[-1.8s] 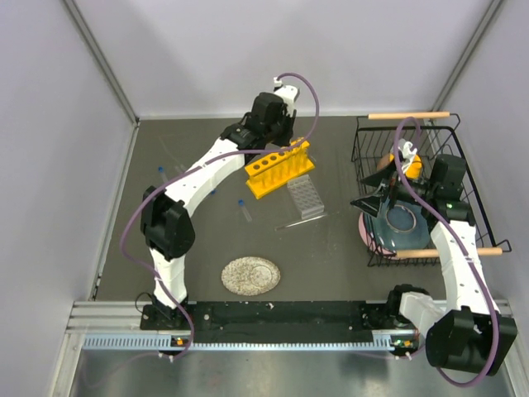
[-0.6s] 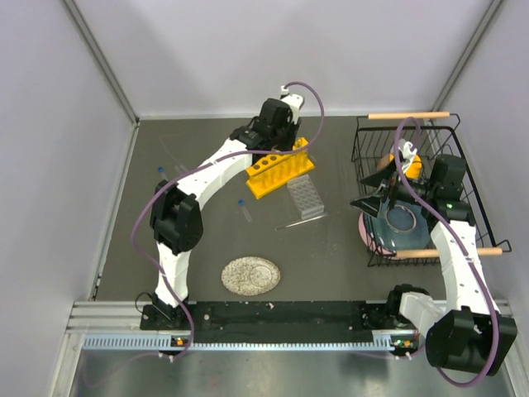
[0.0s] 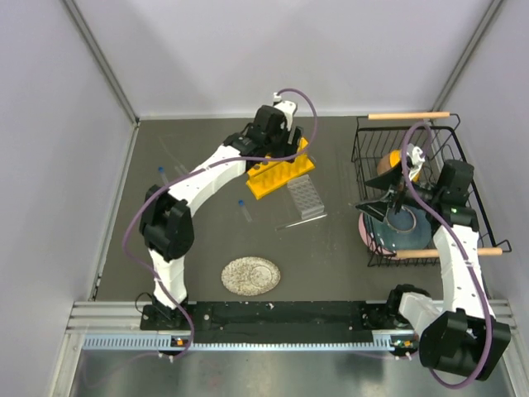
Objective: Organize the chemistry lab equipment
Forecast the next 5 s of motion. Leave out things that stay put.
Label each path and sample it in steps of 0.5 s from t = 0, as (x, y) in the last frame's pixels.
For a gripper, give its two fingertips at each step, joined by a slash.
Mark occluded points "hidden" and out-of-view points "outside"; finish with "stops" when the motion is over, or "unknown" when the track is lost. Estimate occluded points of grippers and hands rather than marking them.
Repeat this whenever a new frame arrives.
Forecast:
glass test tube: (302, 222) (302, 222) (302, 222) (302, 222) (302, 222) (301, 221) (298, 220) (301, 220) (310, 207) (318, 192) (321, 189)
robot's left gripper: (272, 144)/(294, 152) (229, 150)/(259, 157) (232, 205)/(256, 215) (267, 214)/(285, 226) (283, 219)/(294, 228) (284, 224)/(289, 229) (286, 227)/(289, 230) (287, 235)/(291, 238) (300, 228)/(304, 229) (316, 209)/(319, 210) (321, 209)/(324, 210)
robot's right gripper: (355, 203)/(365, 183) (352, 205)/(360, 176) (335, 213)/(339, 184) (333, 205)/(343, 183) (339, 205)/(351, 185) (340, 207)/(351, 187) (341, 209)/(352, 189) (341, 213)/(352, 192) (339, 212)/(348, 193) (323, 195)/(330, 191) (316, 190)/(317, 190)

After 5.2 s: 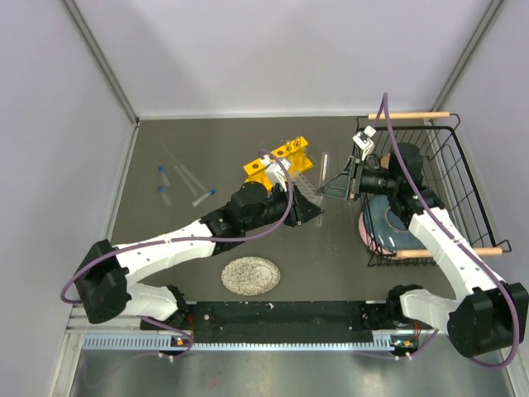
glass test tube: (322, 189) (325, 194) (320, 209) (321, 212) (321, 213) (319, 216) (284, 200) (278, 170) (274, 141) (277, 142) (279, 144)
robot's left gripper: (321, 210)/(324, 211) (297, 204)/(316, 209) (297, 182)/(316, 185) (308, 189)/(322, 190) (315, 189)/(322, 190) (315, 193)/(319, 193) (277, 182)/(281, 182) (267, 140)/(272, 142) (272, 125)/(276, 127) (274, 128)/(278, 129) (276, 127)/(281, 129)
robot's right gripper: (316, 191)/(317, 191) (318, 196)/(319, 196) (314, 213)/(315, 211) (314, 218)/(315, 216) (314, 219)/(315, 217) (313, 225)/(316, 216) (330, 212)/(339, 186) (343, 206)/(355, 183) (350, 207)/(362, 189) stops

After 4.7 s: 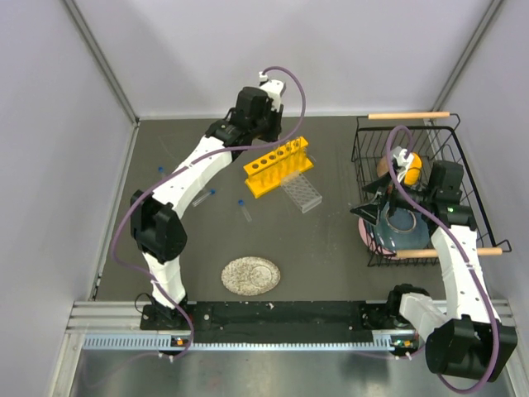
glass test tube: (279, 143) (280, 145) (279, 143) (277, 142) (276, 144) (277, 145) (279, 149) (279, 155) (280, 161) stops
robot's left gripper: (275, 128)/(279, 130) (276, 129)/(281, 130) (276, 131)/(281, 133) (274, 125)/(278, 126) (272, 130)/(277, 131) (274, 132)/(279, 133) (276, 135)/(281, 137) (277, 140)/(281, 142) (274, 147)/(283, 150) (259, 141)/(282, 148) (205, 151)/(233, 149)

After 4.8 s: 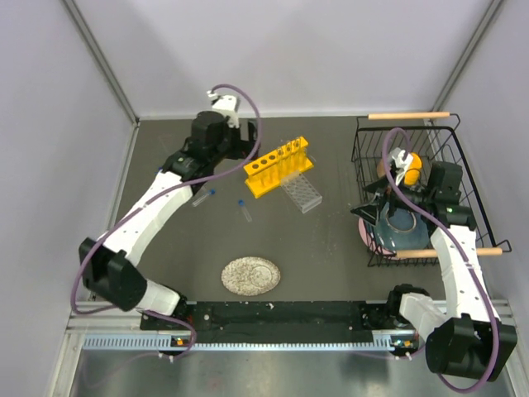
glass test tube: (193, 179) (193, 179) (193, 179) (193, 179) (193, 179) (193, 179) (194, 178) (197, 174) (202, 168) (209, 160) (223, 164)
robot's left gripper: (230, 139)/(258, 143) (181, 177)/(203, 165) (185, 184)/(200, 176) (189, 183)/(199, 178) (192, 182)/(200, 178) (195, 183)/(202, 180) (198, 183)/(203, 181) (201, 181)/(204, 179) (204, 173)/(207, 172) (208, 166)/(211, 165) (224, 173)/(226, 172)

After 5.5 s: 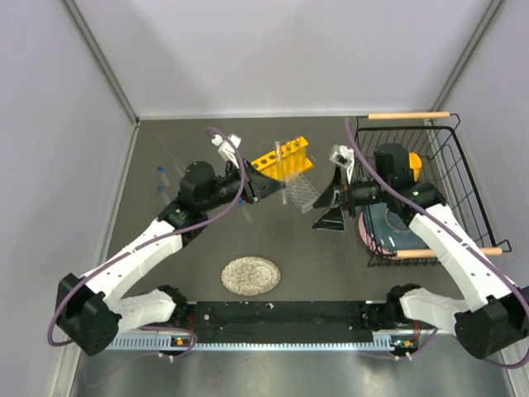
glass test tube: (281, 172) (294, 174) (297, 175) (300, 186) (306, 206) (305, 216) (300, 214) (281, 194) (261, 173) (262, 163) (269, 158)
robot's left gripper: (283, 183)/(284, 183) (299, 184)/(301, 184) (301, 185)/(303, 185) (280, 182)/(297, 183) (275, 185)/(286, 186) (298, 195)/(304, 196) (297, 200)/(300, 200) (288, 196)/(290, 196) (255, 161)/(259, 162) (259, 150)/(263, 151) (265, 144)/(269, 145)
robot's right gripper: (311, 224)/(314, 205) (298, 199)/(303, 193) (296, 197)/(296, 197) (300, 207)/(300, 206) (310, 229)/(310, 227) (311, 233)/(311, 231) (311, 234)/(311, 232) (321, 234)/(326, 211) (347, 214)/(360, 191) (349, 217)/(362, 197) (349, 217)/(362, 196)

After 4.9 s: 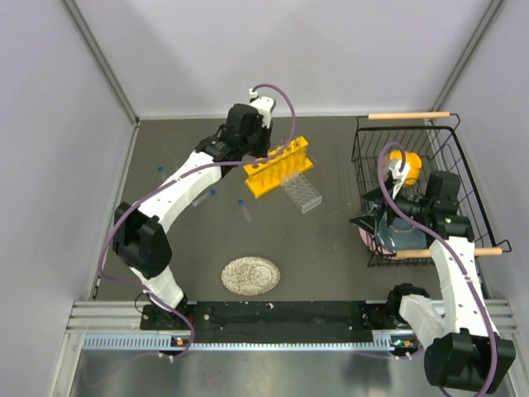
robot's left gripper: (265, 144)/(269, 145) (266, 145)/(270, 146) (267, 150)/(270, 152) (268, 156)/(272, 157) (263, 154)/(275, 158) (235, 144)/(261, 150) (186, 168)/(213, 163) (180, 190)/(203, 178) (181, 190)/(199, 182) (185, 194)/(196, 190) (189, 192)/(193, 190)

